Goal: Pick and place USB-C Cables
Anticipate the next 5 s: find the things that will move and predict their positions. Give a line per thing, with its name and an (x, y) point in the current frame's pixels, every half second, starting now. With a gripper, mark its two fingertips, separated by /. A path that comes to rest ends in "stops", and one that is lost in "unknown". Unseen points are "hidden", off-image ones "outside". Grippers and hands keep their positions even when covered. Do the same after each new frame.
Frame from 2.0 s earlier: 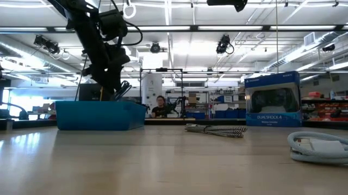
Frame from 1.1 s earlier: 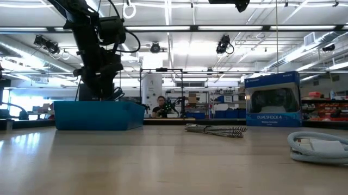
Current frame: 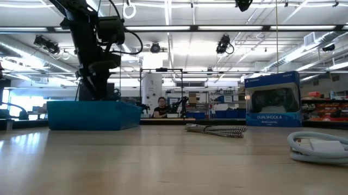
black-and-white braided cable: (216, 131) (216, 131) (216, 131) (216, 131) (216, 131) (216, 131) (216, 131) (213, 124) (207, 114) (202, 103) (173, 88)
robot's left gripper: (98, 99)/(104, 100) (94, 101)/(96, 102) (97, 97)/(101, 101) (124, 74)/(127, 74) (150, 73)/(148, 74) (175, 92)/(169, 103) (198, 92)/(194, 96) (204, 114)/(200, 117) (201, 134)/(197, 137) (188, 130)/(188, 130) (162, 86)/(162, 86)
robot's right gripper: outside outside outside (231, 5)/(229, 12) outside outside outside outside outside outside outside

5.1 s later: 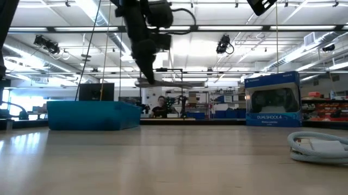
black-and-white braided cable: (164, 84) (136, 91) (115, 99) hidden hidden hidden hidden hidden hidden hidden hidden
white coiled cable: (327, 148) (327, 148) (327, 148) (327, 148) (327, 148) (327, 148) (327, 148) (329, 148) (336, 144) (331, 141) (328, 141)
robot's left gripper: (154, 84)/(154, 84) (125, 88)/(125, 88) (99, 99)/(100, 99) (99, 104)/(101, 104) (98, 103)/(104, 103) (108, 98)/(114, 98) (143, 64)/(147, 60) (145, 60)/(149, 55) (142, 55)/(146, 47) (142, 53)/(146, 45) (142, 53)/(145, 44)
robot's right gripper: outside outside/(251, 6) (255, 4)/(249, 11) (251, 1)/(245, 8) (251, 0)/(245, 8) (251, 1)/(245, 9) (301, 30)/(293, 40) outside outside outside outside

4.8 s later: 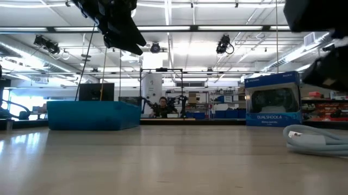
white coiled cable: (328, 141) (328, 141) (303, 129) (201, 71) (167, 56) (162, 58) (164, 65) (149, 78) (122, 92) (107, 101) hidden
robot's left gripper: (142, 53)/(145, 45) (141, 53)/(145, 43) (141, 51)/(144, 42) (143, 42)/(145, 33) (144, 42)/(146, 33) (150, 56)/(155, 50) (151, 60)/(151, 60) (143, 71)/(144, 71) (111, 82)/(112, 83) (96, 97)/(99, 99) (102, 99)/(111, 103)
robot's right gripper: outside outside (323, 140)/(321, 140) (196, 69)/(196, 69) (180, 70)/(180, 70) (166, 61)/(166, 61) (166, 66)/(167, 66) (170, 73)/(172, 72) (175, 76)/(178, 73) (178, 78)/(181, 75) (177, 78)/(180, 75)

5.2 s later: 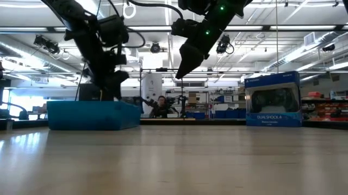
robot's left gripper: (110, 96)/(119, 100) (147, 80)/(151, 78) (169, 45)/(165, 33) (171, 37)/(168, 29) (153, 36)/(151, 31) (123, 44)/(123, 44) (108, 54)/(108, 54) (106, 59)/(106, 59) (106, 62)/(106, 62) (94, 54)/(94, 54) (91, 52)/(91, 52)
robot's right gripper: (177, 78)/(180, 75) (185, 70)/(188, 69) (195, 65)/(196, 69) (187, 48)/(187, 54) (204, 48)/(204, 51) (237, 45)/(237, 45) (253, 60)/(253, 60) (262, 62)/(262, 62) (272, 62)/(272, 63) (274, 56)/(274, 56) (273, 56)/(273, 57)

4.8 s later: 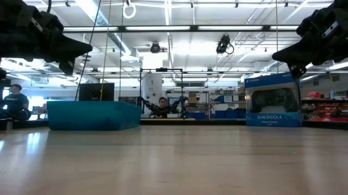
robot's left gripper: (91, 50)/(91, 50) (91, 53)/(91, 53) (90, 51)/(90, 51) (89, 49)/(89, 49) (89, 48)/(89, 48) (89, 47)/(89, 47) (90, 39)/(89, 38) (89, 48)/(89, 48) stops
robot's right gripper: (273, 57)/(273, 57) (273, 56)/(272, 57) (273, 48)/(273, 48) (273, 48)/(273, 48) (273, 48)/(273, 48) (269, 39)/(268, 39) (233, 28)/(233, 29) (153, 52)/(152, 52) (156, 98)/(150, 93) (129, 83)/(122, 70) (129, 112)/(121, 100)

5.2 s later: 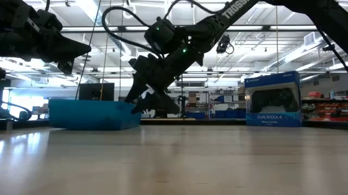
blue plastic bin: (95, 114) (112, 114) (138, 115) (138, 115) (144, 115) (159, 115) (177, 115) (185, 115) stops
robot's right gripper: (132, 113)/(125, 104) (132, 104)/(128, 100) (136, 73)/(133, 70) (161, 99)/(155, 94) (176, 108)/(171, 106) (187, 109)/(187, 109) (186, 108)/(186, 108) (193, 109)/(193, 109) (194, 109)/(194, 109) (186, 97)/(185, 100) (190, 46)/(189, 51)

